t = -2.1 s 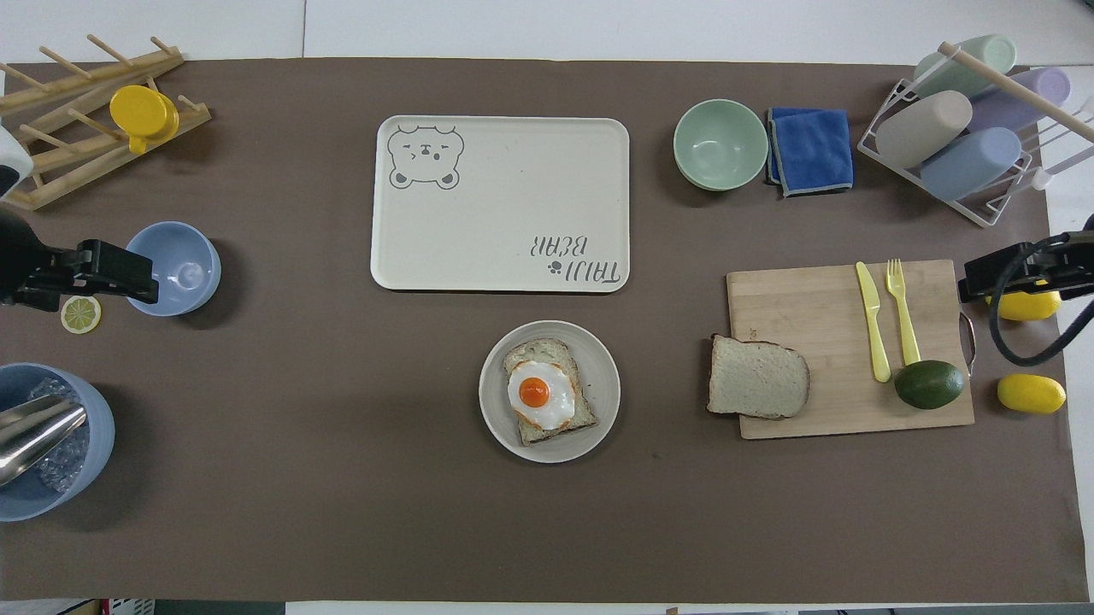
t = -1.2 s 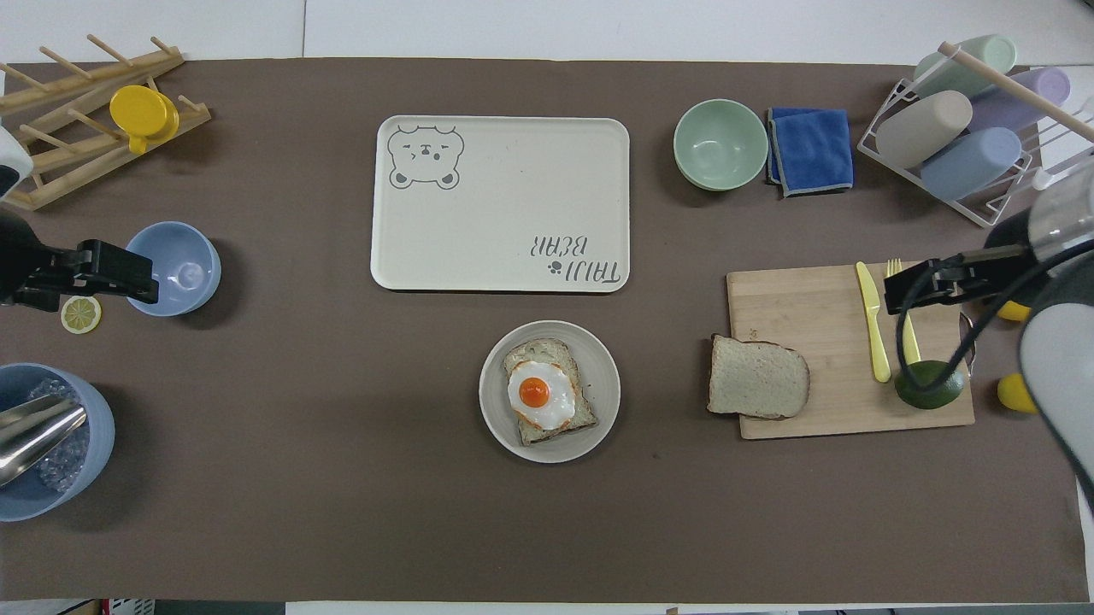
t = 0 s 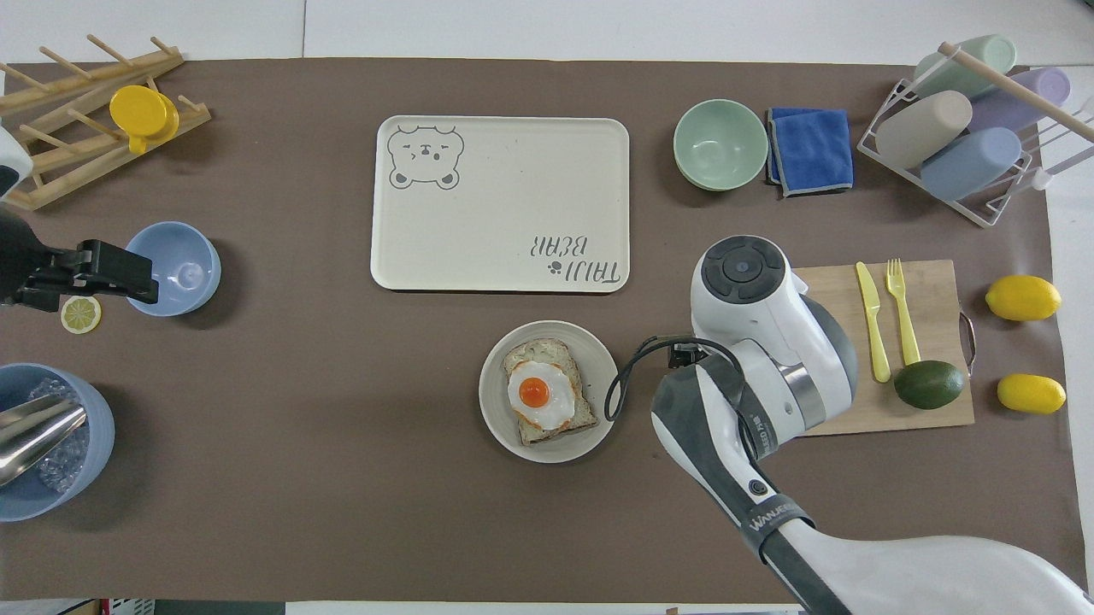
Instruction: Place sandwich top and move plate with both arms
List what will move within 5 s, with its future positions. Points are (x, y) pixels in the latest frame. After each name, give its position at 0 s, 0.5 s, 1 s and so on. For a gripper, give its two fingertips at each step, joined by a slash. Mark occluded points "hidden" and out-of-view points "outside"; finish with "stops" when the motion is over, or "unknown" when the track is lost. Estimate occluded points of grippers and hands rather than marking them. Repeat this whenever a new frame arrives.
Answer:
plain bread slice: hidden hidden hidden hidden (629, 367) (555, 389) stops
robot's left gripper: (146, 290)/(53, 299) (146, 290)/(53, 299) (146, 290)/(53, 299) (146, 290)/(53, 299) (146, 290)/(53, 299) (146, 290)/(53, 299) (146, 290)/(53, 299) (149, 290)/(56, 299) (190, 292)/(99, 296) (348, 327)/(272, 326) (460, 371)/(401, 374)
robot's right gripper: (757, 363)/(693, 364) (761, 369)/(698, 374) (752, 371)/(709, 376) (722, 371)/(713, 373) (620, 371)/(612, 373) (522, 396)/(515, 398) (513, 392)/(498, 395) (560, 357)/(492, 363) (789, 289)/(702, 289) (953, 305)/(853, 301) (1013, 300)/(916, 305)

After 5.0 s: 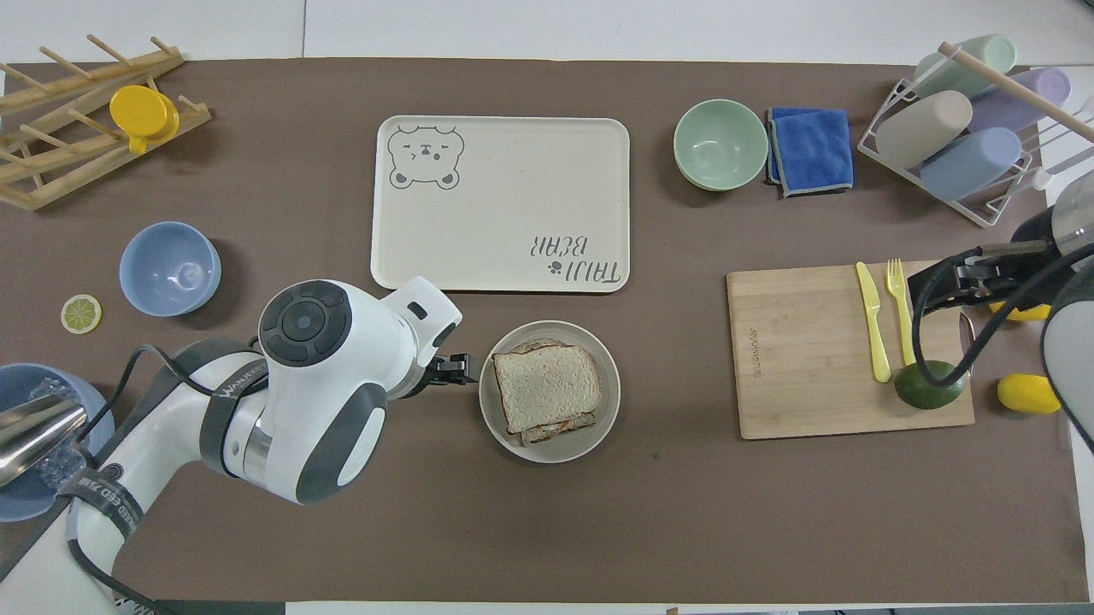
plain bread slice: (547, 386) (547, 386) (547, 386) (549, 386) (554, 389) (555, 383) (532, 319) (519, 225) (516, 191) (524, 195) (525, 196)
round white plate: (549, 391) (549, 391) (549, 391) (549, 391) (550, 395) (548, 392) (524, 333) (514, 242) (510, 208) stops
bread slice with fried egg: (549, 391) (549, 391) (549, 391) (549, 391) (550, 394) (548, 391) (524, 335) (514, 245) (510, 210) stops
robot's left gripper: (461, 373)/(404, 376) (495, 388)/(447, 394) (493, 392)/(454, 399) (500, 403)/(469, 408) (496, 410)/(482, 412) (491, 407)/(488, 408) (450, 341)/(447, 341) (444, 248)/(442, 250) (444, 215)/(441, 215) (451, 215)/(444, 217) (433, 201)/(384, 214)
robot's right gripper: (1017, 299)/(920, 305) (1035, 300)/(938, 304) (1040, 300)/(943, 303) (1056, 302)/(959, 302) (1071, 301)/(973, 298) (1078, 299)/(981, 296) (1062, 296)/(967, 292) stops

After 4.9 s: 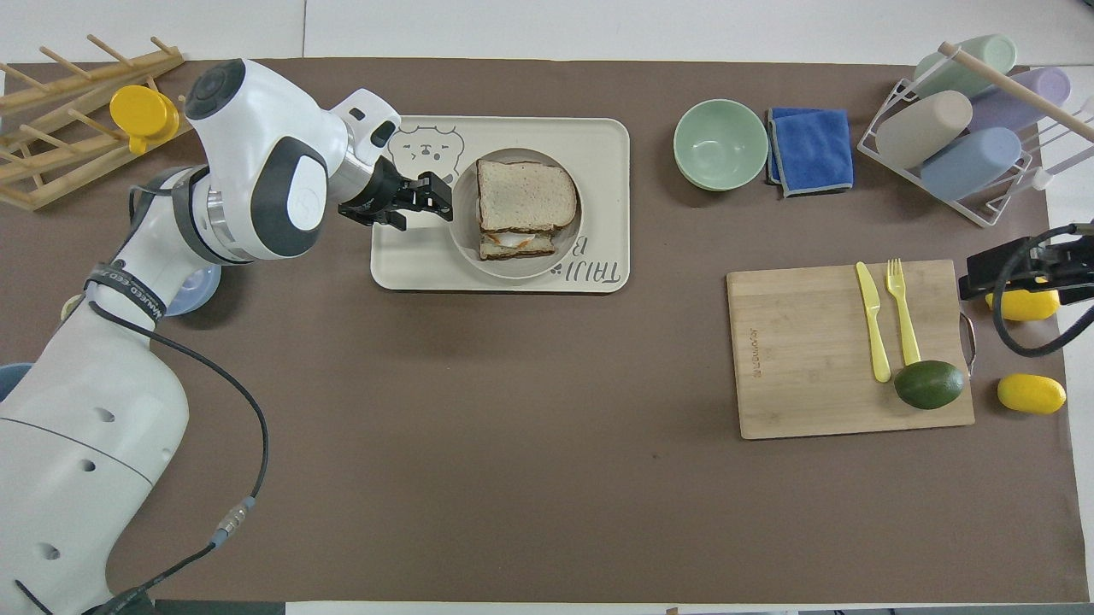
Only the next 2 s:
robot's left gripper: (446, 210)/(406, 220) (341, 177)/(283, 194) (215, 205)/(133, 215) (149, 301)/(53, 311) (169, 315)/(78, 324)

